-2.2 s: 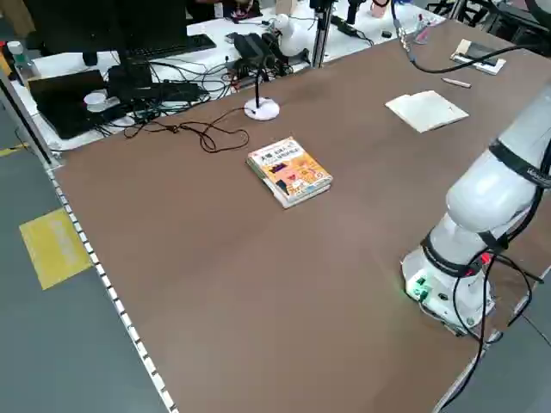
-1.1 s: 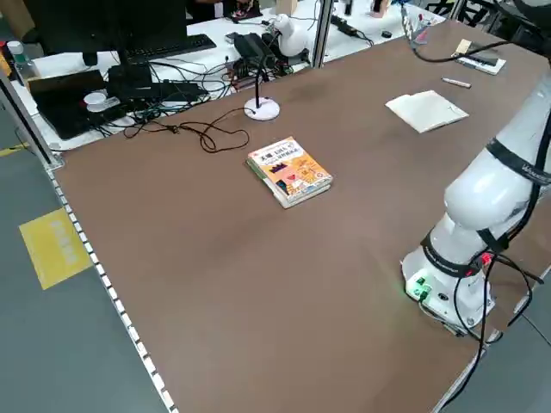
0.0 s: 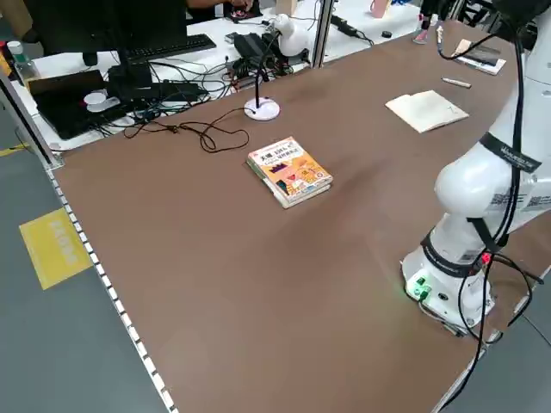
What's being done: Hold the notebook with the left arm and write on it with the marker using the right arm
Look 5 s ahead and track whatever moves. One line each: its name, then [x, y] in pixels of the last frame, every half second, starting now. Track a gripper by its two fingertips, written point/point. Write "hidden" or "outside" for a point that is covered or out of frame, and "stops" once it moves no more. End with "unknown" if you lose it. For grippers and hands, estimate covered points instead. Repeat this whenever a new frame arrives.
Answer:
left gripper: [424, 30]/[440, 24] [423, 45]/[438, 38] [419, 58]/[433, 50] [411, 69]/[424, 62] [408, 77]/[420, 70] [404, 84]/[415, 78] [405, 93]/[412, 89] [406, 101]/[409, 98] [403, 104]/[406, 101] [399, 107]/[402, 105] [394, 110]/[397, 108]

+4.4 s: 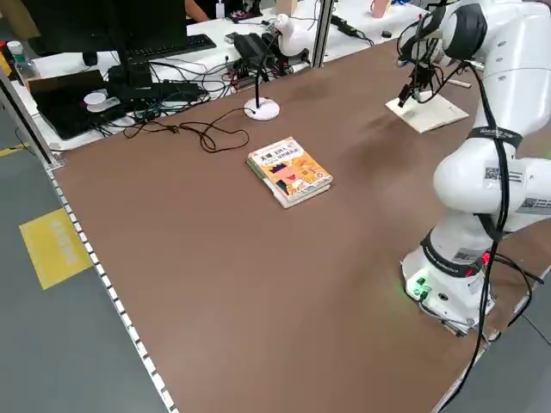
left gripper: [400, 107]/[403, 104] [395, 110]/[398, 107] [390, 112]/[394, 110] [388, 114]/[391, 111] stops

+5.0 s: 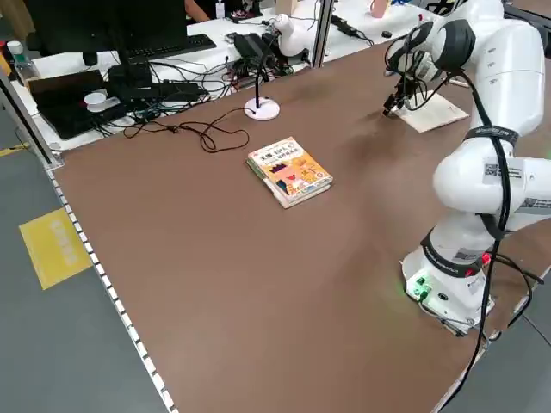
right gripper: outside outside outside [452, 54]/[466, 44] [454, 66]/[467, 56] [455, 75]/[468, 65] [455, 79]/[468, 69] [455, 83]/[467, 74] [455, 87]/[467, 78] stops

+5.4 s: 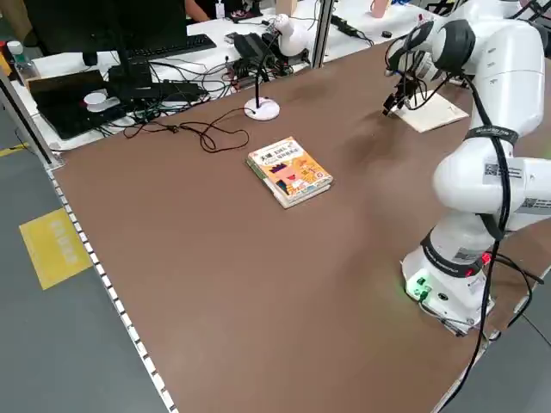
right gripper: [459, 85]/[462, 82] [459, 85]/[462, 81] [459, 84]/[462, 81] [459, 78]/[463, 75] [459, 70]/[463, 67] [460, 64]/[463, 60] [460, 63]/[463, 60] [461, 63]/[462, 59] [461, 67]/[462, 63] [462, 72]/[461, 69] [462, 77]/[460, 74]

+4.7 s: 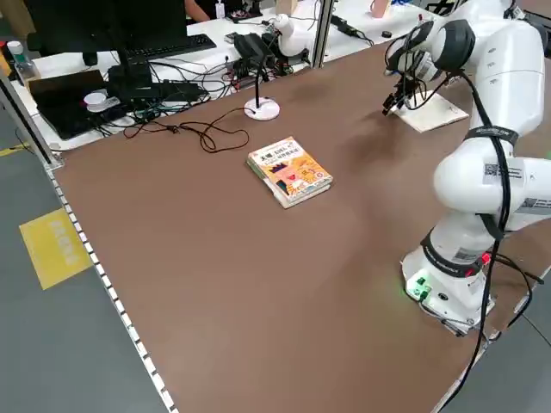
white marker pen: [458, 76] [458, 81] [457, 87] [457, 89] [457, 91] [457, 94] stops
right gripper: [462, 74]/[461, 71] [462, 80]/[460, 76] [461, 85]/[460, 82] [461, 87]/[460, 84] [461, 90]/[460, 86] [461, 92]/[460, 89] stops

